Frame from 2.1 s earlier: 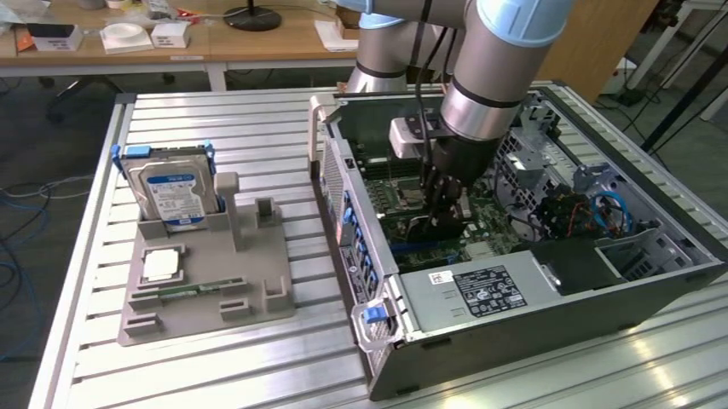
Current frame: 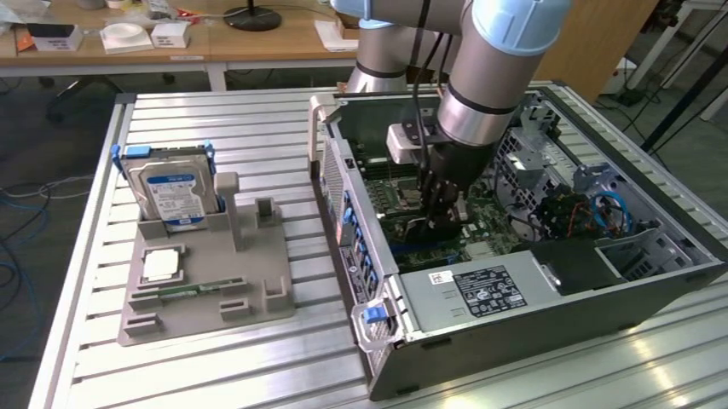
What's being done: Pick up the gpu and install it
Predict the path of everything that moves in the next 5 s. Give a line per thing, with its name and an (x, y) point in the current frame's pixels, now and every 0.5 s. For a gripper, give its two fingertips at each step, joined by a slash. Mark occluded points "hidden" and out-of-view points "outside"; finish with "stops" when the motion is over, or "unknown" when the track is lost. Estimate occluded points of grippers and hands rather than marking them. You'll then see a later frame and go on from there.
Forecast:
gripper: (423, 224)/(427, 232) (423, 224)/(426, 232) (423, 224)/(426, 232) (423, 224)/(426, 232) (423, 224)/(427, 233) (424, 224)/(428, 233) (423, 226)/(427, 235) (423, 226)/(427, 235) (422, 224)/(428, 238) (423, 216)/(431, 235) (426, 207)/(435, 226)

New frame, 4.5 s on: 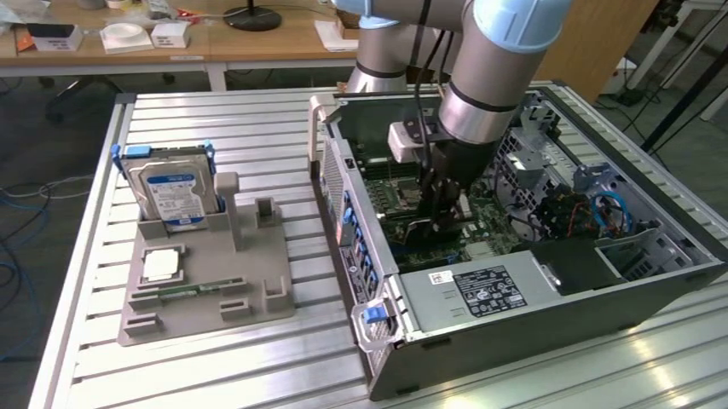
gripper: (423, 216)/(431, 235) (426, 207)/(435, 226) (426, 206)/(434, 225) (428, 212)/(431, 219) (430, 216)/(430, 216) (430, 216)/(430, 216) (430, 216)/(430, 216) (430, 216)/(430, 216) (429, 216)/(430, 217) (427, 220)/(428, 220) (426, 222)/(426, 222)

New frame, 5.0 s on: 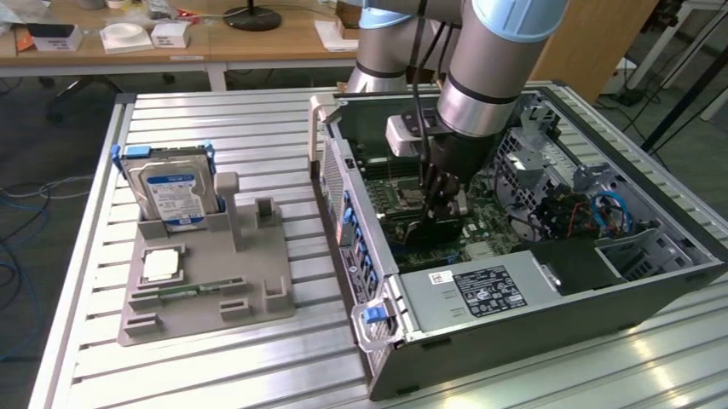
gripper: (426, 222)/(426, 222) (426, 223)/(426, 223) (427, 218)/(427, 219) (427, 211)/(427, 212) (419, 211)/(419, 212) (407, 212)/(407, 212) (400, 212)/(400, 212) (392, 212)/(392, 213) (386, 211)/(386, 212) (380, 210)/(380, 210) (374, 210)/(374, 211)

